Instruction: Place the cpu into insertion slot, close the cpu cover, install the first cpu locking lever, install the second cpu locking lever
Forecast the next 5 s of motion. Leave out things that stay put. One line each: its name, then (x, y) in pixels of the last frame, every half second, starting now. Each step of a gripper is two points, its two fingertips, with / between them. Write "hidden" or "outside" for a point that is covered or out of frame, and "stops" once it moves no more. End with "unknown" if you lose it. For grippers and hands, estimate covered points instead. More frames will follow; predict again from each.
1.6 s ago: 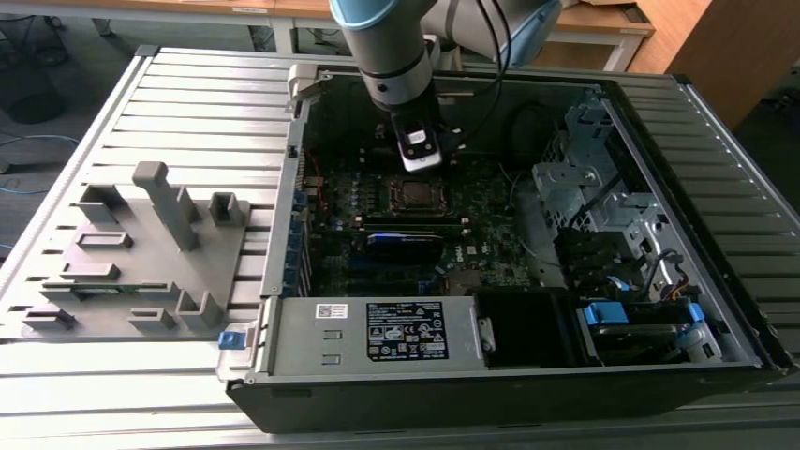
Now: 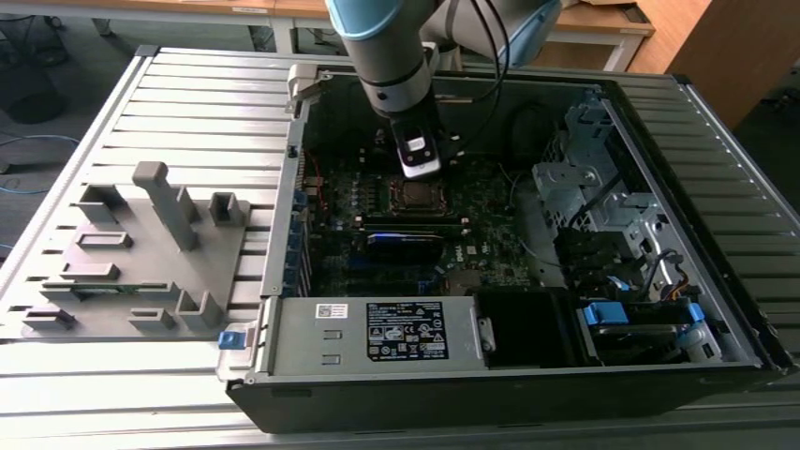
gripper: (431, 175)/(431, 175) (431, 175)/(431, 174) (432, 171)/(431, 171) (433, 167)/(432, 167) (433, 165)/(432, 165) (427, 167)/(427, 167) (419, 170)/(418, 170) stops

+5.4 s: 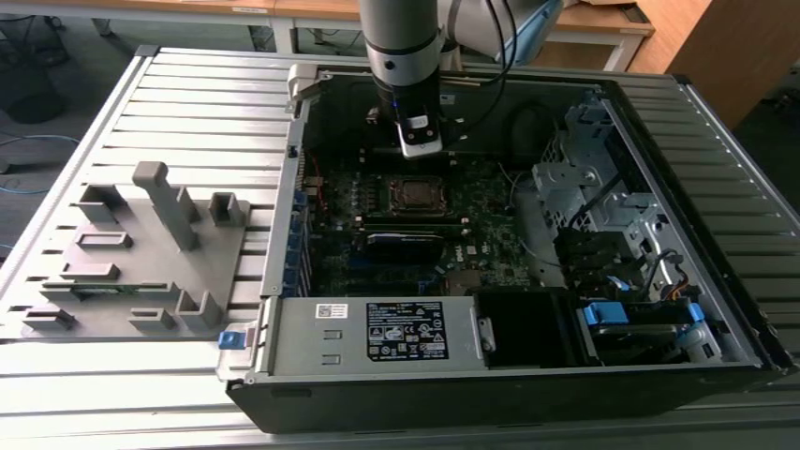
gripper: (419, 165)/(419, 165) (419, 165)/(419, 165) (420, 164)/(419, 164) (417, 165)/(417, 165) (414, 166)/(414, 166) (414, 168)/(414, 168) (415, 176)/(415, 176) stops

